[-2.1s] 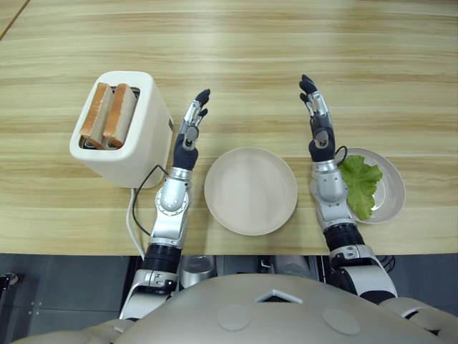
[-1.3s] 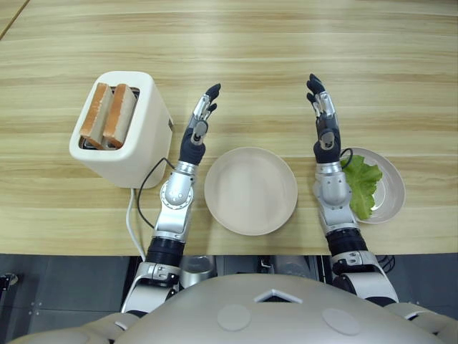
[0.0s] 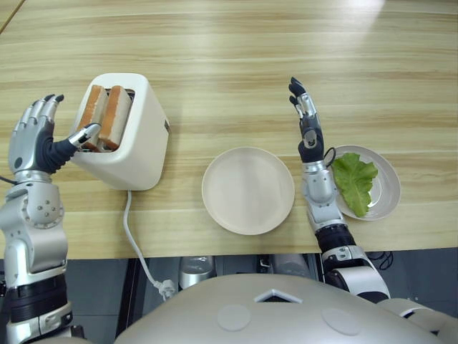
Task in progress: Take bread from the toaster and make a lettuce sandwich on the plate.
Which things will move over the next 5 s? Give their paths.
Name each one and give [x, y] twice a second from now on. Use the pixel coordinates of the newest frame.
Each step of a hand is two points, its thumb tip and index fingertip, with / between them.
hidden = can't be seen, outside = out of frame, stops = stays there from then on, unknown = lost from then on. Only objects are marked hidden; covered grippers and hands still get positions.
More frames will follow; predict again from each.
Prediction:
white bread slice: [94, 118] [84, 118] [68, 94] [51, 71] [116, 102] [202, 148] [255, 185] [260, 193] [262, 189] [259, 187] [255, 189]
green lettuce leaf: [355, 183] [355, 183] [355, 183] [355, 183] [355, 183] [355, 183] [356, 183] [357, 180] [363, 172] [367, 168] [367, 168]
glossy grey-beige dish: [360, 183] [360, 183] [360, 183] [360, 183] [360, 183] [360, 183] [361, 183] [362, 180] [369, 173] [373, 170] [373, 170]
left robot hand: [99, 126]/[63, 96] [82, 125]/[70, 118] [56, 91]/[41, 82] [30, 57]/[12, 47] [99, 85]/[85, 76] [191, 129]/[184, 120] [248, 164]/[244, 157] [249, 171]/[248, 162] [247, 165]/[252, 154] [243, 160]/[247, 145] [239, 158]/[236, 135]
right robot hand: [310, 133]/[292, 77] [309, 133]/[291, 80] [306, 133]/[288, 80] [303, 133]/[285, 80] [323, 142]/[316, 92] [348, 154]/[354, 106] [361, 175]/[373, 131] [358, 190]/[364, 158] [366, 187]/[365, 167] [369, 180]/[367, 164] [365, 173]/[366, 155]

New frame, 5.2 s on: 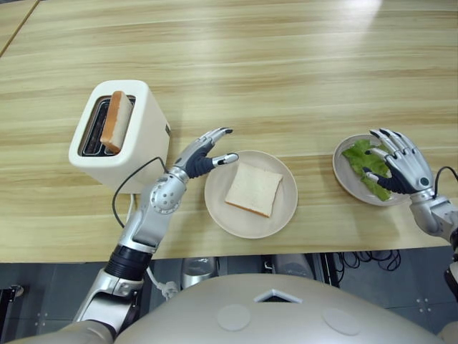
green lettuce leaf: [367, 168] [367, 167] [366, 167] [360, 167] [352, 161] [300, 137] [256, 173] [248, 185] [245, 187] [240, 191] [240, 191]
glossy grey-beige dish: [373, 170] [372, 169] [370, 170] [367, 170] [362, 170] stops
left robot hand: [238, 157]/[232, 130] [240, 157]/[235, 131] [241, 161]/[236, 136] [241, 162]/[236, 138] [239, 160]/[234, 136] [235, 151]/[229, 126] [191, 116]/[182, 80] [163, 106]/[153, 67] [139, 103]/[127, 62] [109, 97]/[86, 58] [109, 113]/[86, 84]
right robot hand: [364, 170]/[366, 152] [365, 189]/[381, 151] [378, 185]/[385, 164] [383, 178]/[382, 167] [377, 164]/[376, 153] [328, 132]/[325, 120] [278, 160]/[272, 149] [268, 170]/[260, 160] [268, 175]/[258, 160] [266, 189]/[249, 147] [263, 184]/[247, 141]

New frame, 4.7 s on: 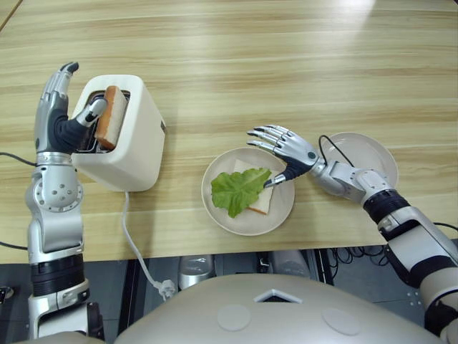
white bread slice: [253, 189] [253, 189] [253, 189] [253, 189] [253, 189] [253, 189] [254, 190] [255, 191] [256, 193] [260, 194] [260, 195]
white bread slice: [113, 118] [110, 117] [101, 80] [166, 104] [239, 157] [257, 173] [257, 177] [256, 181] [255, 186] [258, 187] [259, 189]
left robot hand: [105, 102]/[77, 64] [112, 120]/[93, 97] [96, 86]/[78, 68] [157, 96]/[144, 80] [235, 137]/[232, 126] [255, 152]/[255, 142] [258, 157]/[256, 147] [259, 161]/[257, 151] [261, 165]/[258, 155] [260, 141]/[258, 141] [256, 125]/[254, 113]
right robot hand: [264, 185]/[247, 143] [263, 183]/[247, 140] [262, 182]/[248, 138] [283, 179]/[274, 117] [296, 209]/[271, 135] [287, 237]/[249, 176] [277, 245]/[239, 197] [275, 246]/[239, 200] [273, 247]/[238, 202] [273, 245]/[240, 203] [279, 215]/[256, 186]

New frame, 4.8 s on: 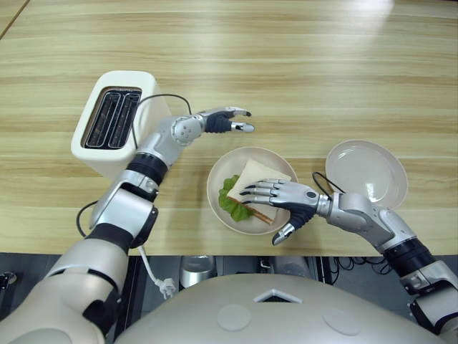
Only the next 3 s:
white bread slice: [260, 195] [260, 195] [260, 195] [260, 191] [259, 172] [258, 144] [257, 116]
white bread slice: [259, 190] [259, 188] [259, 188] [259, 184] [257, 165] [256, 137] [255, 108]
green lettuce leaf: [244, 196] [244, 196] [244, 196] [244, 192] [242, 170] [243, 142] [244, 114]
round beige plate: [253, 191] [253, 191] [253, 191] [253, 186] [254, 166] [255, 138] [255, 110]
left robot hand: [254, 128]/[250, 115] [258, 119]/[260, 110] [228, 191]/[233, 186] [206, 243]/[213, 241] [218, 215]/[224, 212] [227, 184]/[230, 180] [235, 153]/[237, 147]
right robot hand: [273, 243]/[241, 202] [288, 174]/[279, 162] [301, 204]/[293, 198] [307, 227]/[300, 225] [289, 217]/[282, 214] [282, 186]/[277, 182] [276, 155]/[272, 150]

